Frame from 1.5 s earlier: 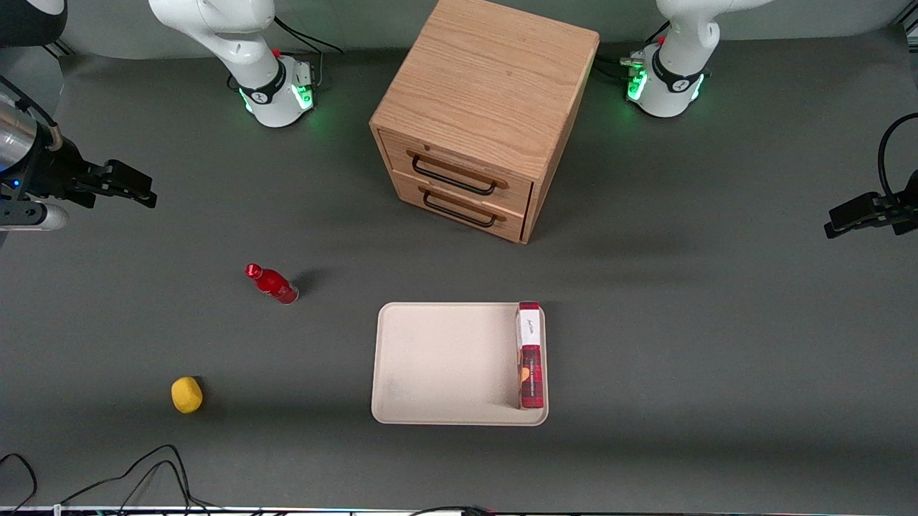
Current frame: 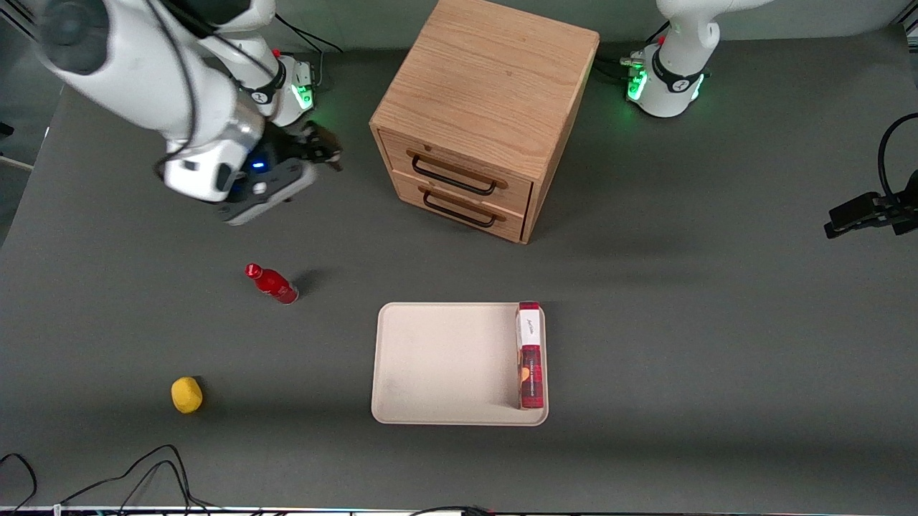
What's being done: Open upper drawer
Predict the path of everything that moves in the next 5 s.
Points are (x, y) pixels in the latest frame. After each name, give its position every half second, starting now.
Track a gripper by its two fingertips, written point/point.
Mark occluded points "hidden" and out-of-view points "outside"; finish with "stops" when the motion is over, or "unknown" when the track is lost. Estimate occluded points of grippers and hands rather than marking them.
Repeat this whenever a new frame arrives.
wooden upper drawer with black handle: (482, 116) (482, 116) (482, 116) (482, 116) (482, 116) (482, 116) (479, 123) (472, 138) (463, 157) (456, 173) (448, 189)
gripper: (291, 195)/(338, 167) (387, 181)/(420, 140) (419, 203)/(441, 160) (427, 211)/(446, 168) (434, 215)/(451, 173) (437, 223)/(453, 182) (435, 233)/(450, 192) (428, 250)/(444, 209) (417, 269)/(435, 228) (405, 287)/(423, 245) (391, 303)/(410, 260)

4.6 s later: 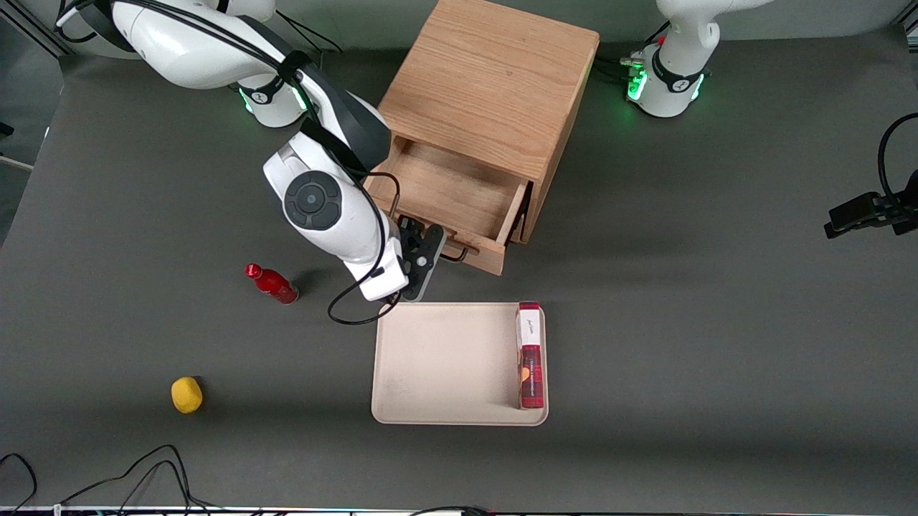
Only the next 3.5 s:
wooden upper drawer with black handle: (455, 176) (447, 191) (442, 204) (437, 214) stops
gripper: (402, 290)/(420, 248) (388, 307)/(407, 264) (381, 316)/(401, 272) (372, 328)/(393, 285) (371, 331)/(393, 288) (348, 343)/(377, 297) (238, 315)/(287, 273) (160, 236)/(214, 224)

